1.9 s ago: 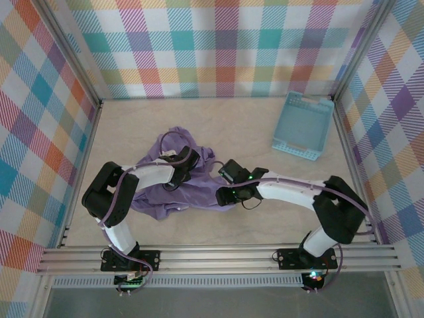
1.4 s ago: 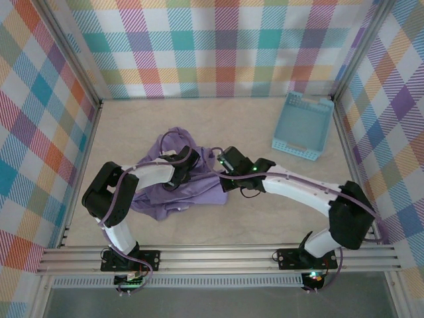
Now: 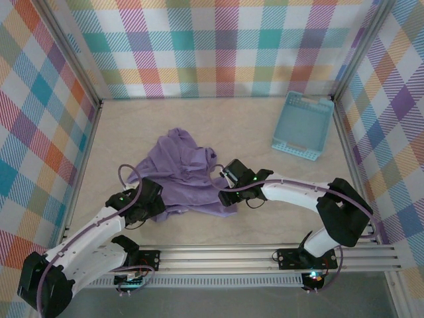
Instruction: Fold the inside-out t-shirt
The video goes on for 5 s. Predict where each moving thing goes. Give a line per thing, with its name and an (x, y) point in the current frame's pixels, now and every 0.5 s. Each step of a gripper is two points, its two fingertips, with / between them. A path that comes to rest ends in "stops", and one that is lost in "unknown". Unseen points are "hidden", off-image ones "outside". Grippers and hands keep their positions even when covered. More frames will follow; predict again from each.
purple t-shirt: (181, 180) (181, 180) (180, 180) (179, 179) (177, 179) (176, 179) (175, 179) (174, 178) (173, 178) (170, 170) (172, 168)
robot's left gripper: (138, 213)/(157, 205) (153, 207)/(166, 201) (156, 198)/(157, 197) (150, 180)/(150, 180) (143, 178)/(143, 178) (143, 179)/(143, 179) (143, 173)/(143, 173) (144, 167)/(144, 167) (143, 167)/(143, 167) (140, 152)/(140, 152) (151, 102)/(151, 102)
robot's right gripper: (223, 198)/(236, 192) (223, 201)/(234, 194) (224, 201)/(236, 194) (223, 202)/(233, 191) (217, 212)/(224, 202) (215, 208)/(218, 203) (217, 204)/(217, 203) (216, 206)/(220, 201) (216, 213)/(219, 209) (220, 197)/(220, 196) (237, 152)/(238, 151)

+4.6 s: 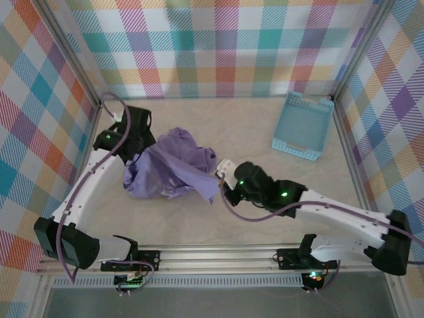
purple t-shirt: (170, 168) (173, 168) (177, 168) (180, 168) (186, 155) (192, 156) (182, 175) (182, 174) (187, 173) (201, 170) (199, 163)
robot's left gripper: (140, 139)/(140, 139) (156, 109)/(156, 109) (170, 133)/(170, 133) (171, 139)/(171, 139) (174, 109)/(174, 109) (148, 123)/(148, 123) (133, 170)/(133, 170) (132, 170)/(132, 170) (114, 127)/(114, 127) (127, 146)/(127, 146) (134, 153)/(134, 153)
robot's right gripper: (221, 182)/(221, 182) (235, 155)/(236, 155) (208, 196)/(208, 196) (230, 185)/(230, 184) (251, 149)/(252, 149) (217, 174)/(218, 174) (200, 191)/(210, 183) (215, 153)/(223, 153) (244, 116)/(244, 116) (247, 158)/(247, 158) (241, 172)/(242, 172)

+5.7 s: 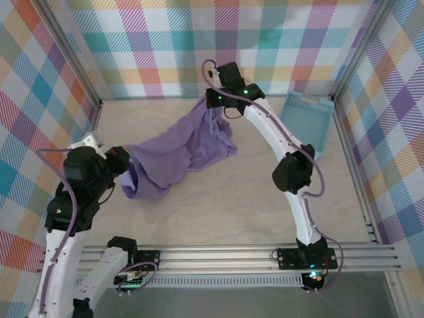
purple t-shirt: (180, 149) (187, 167) (185, 168) (184, 167) (183, 167) (187, 171) (194, 173) (200, 174) (200, 174) (197, 175) (196, 176)
robot's left gripper: (125, 149)/(125, 149) (197, 175)/(209, 175) (150, 153)/(167, 144) (166, 163)/(170, 161) (135, 156)/(135, 155) (169, 158)/(170, 158) (163, 162)/(184, 160) (189, 187)/(209, 196) (200, 184)/(211, 191) (207, 170)/(207, 171) (205, 168)/(206, 168)
robot's right gripper: (208, 98)/(209, 98) (223, 136)/(236, 134) (202, 186)/(219, 180) (210, 191)/(213, 190) (206, 141)/(206, 141) (231, 132)/(232, 132) (241, 158)/(256, 155) (238, 188)/(251, 188) (243, 189)/(243, 189) (255, 177)/(255, 176) (256, 171)/(257, 171)

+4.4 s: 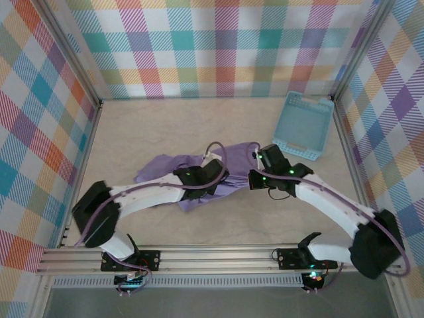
purple t-shirt: (197, 175) (196, 176) (195, 176) (195, 176) (195, 177) (195, 177) (195, 177) (195, 178) (194, 178) (184, 180) (186, 182)
robot's left gripper: (205, 175)/(205, 175) (205, 166)/(205, 166) (200, 150)/(206, 151) (211, 170)/(224, 175) (213, 177)/(219, 179) (198, 174)/(200, 175) (193, 173)/(195, 173) (185, 176)/(189, 175) (174, 171)/(180, 170) (144, 173)/(149, 170) (157, 167)/(163, 164)
robot's right gripper: (251, 178)/(252, 178) (258, 171)/(258, 170) (254, 152)/(255, 152) (253, 153)/(255, 153) (245, 159)/(253, 160) (240, 165)/(246, 166) (229, 162)/(236, 162) (214, 171)/(219, 171) (216, 173)/(217, 173) (245, 196)/(246, 196) (244, 200)/(253, 200)

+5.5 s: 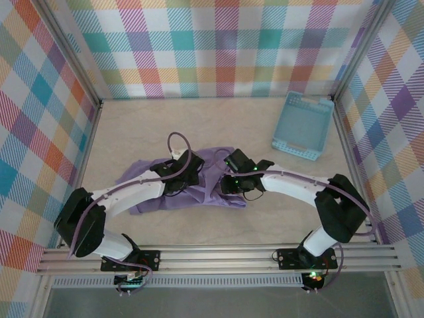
purple t-shirt: (184, 182) (185, 182) (187, 181) (187, 180) (187, 177) (187, 175) (187, 173) stops
robot's left gripper: (183, 175)/(192, 174) (169, 180)/(178, 177) (162, 177)/(170, 173) (180, 175)/(191, 174) (180, 183)/(190, 181) (171, 176)/(181, 173) (185, 168)/(197, 167) (194, 194)/(205, 196) (189, 194)/(200, 194) (192, 193)/(203, 193) (202, 191)/(215, 192)
robot's right gripper: (225, 187)/(235, 186) (235, 188)/(236, 187) (251, 198)/(255, 198) (233, 197)/(240, 195) (235, 195)/(239, 194) (238, 192)/(238, 192) (247, 200)/(254, 199) (229, 208)/(238, 206) (220, 202)/(230, 200) (229, 207)/(230, 207) (236, 214)/(237, 214)

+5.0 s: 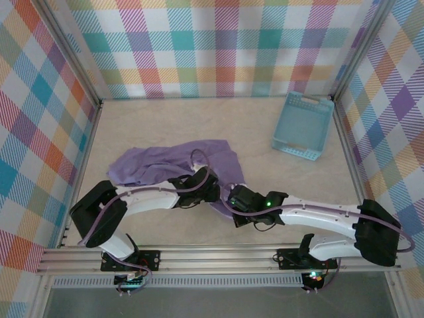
robot's left gripper: (203, 191)/(216, 191) (207, 171)/(219, 170) (192, 169)/(204, 165) (192, 174)/(205, 170) stops
robot's right gripper: (237, 214)/(237, 214) (249, 218)/(250, 218) (258, 210)/(262, 210) (235, 196)/(242, 195) (233, 191)/(239, 189) (230, 192)/(240, 189) (240, 189)/(245, 188) (248, 188)/(248, 188) (257, 189)/(264, 189) (233, 198)/(239, 196) (224, 196)/(231, 194)

